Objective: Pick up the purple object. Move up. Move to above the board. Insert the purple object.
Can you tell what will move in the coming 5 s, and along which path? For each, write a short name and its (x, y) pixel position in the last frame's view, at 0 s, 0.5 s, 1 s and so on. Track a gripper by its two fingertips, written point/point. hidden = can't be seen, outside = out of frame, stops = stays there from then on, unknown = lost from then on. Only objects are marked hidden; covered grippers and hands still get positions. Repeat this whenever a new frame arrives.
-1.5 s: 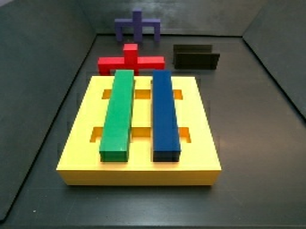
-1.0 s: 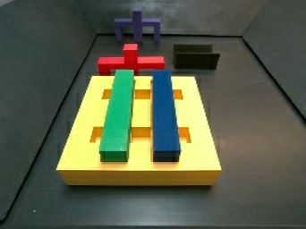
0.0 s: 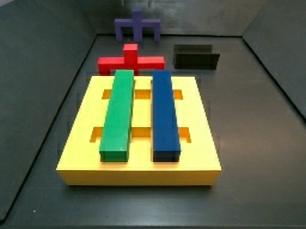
purple three-legged block: (137, 25) (137, 25) (137, 25) (137, 25) (137, 25) (135, 24) (133, 22) (133, 21) (134, 20) (134, 2) hidden
robot gripper: (123, 6)/(149, 7) (122, 11)/(149, 13) (122, 16)/(148, 18) (122, 18)/(148, 20) (122, 19)/(148, 20) (126, 18)/(143, 19) (128, 16)/(139, 17) (128, 14)/(140, 15) (128, 13)/(140, 14) outside outside

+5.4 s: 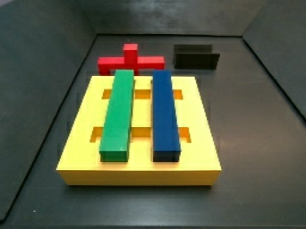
purple three-legged block: hidden hidden hidden (143, 0) (153, 7) (150, 36) (144, 71) (140, 85) (137, 89) (138, 90) (141, 92)
robot gripper: outside outside outside outside outside outside (125, 67)/(158, 64) (122, 77)/(154, 74) (119, 81)/(151, 78) (120, 82)/(153, 80) (123, 84)/(156, 82)

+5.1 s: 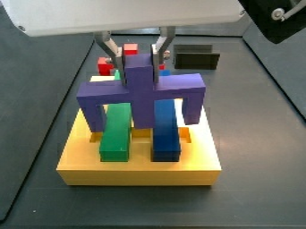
purple three-legged block: (142, 93) (142, 93) (142, 92) (140, 90) (140, 90) (138, 92) (144, 88) (146, 91) (142, 94) (138, 97) (140, 108)
robot gripper: (124, 85)/(156, 83) (125, 85)/(158, 83) (125, 85)/(157, 82) (124, 84)/(156, 81) (123, 83)/(155, 80) (122, 85)/(154, 83) (128, 81)/(160, 79) (129, 83)/(162, 81) (125, 87)/(158, 84) (121, 90)/(153, 88) (124, 101)/(156, 99)

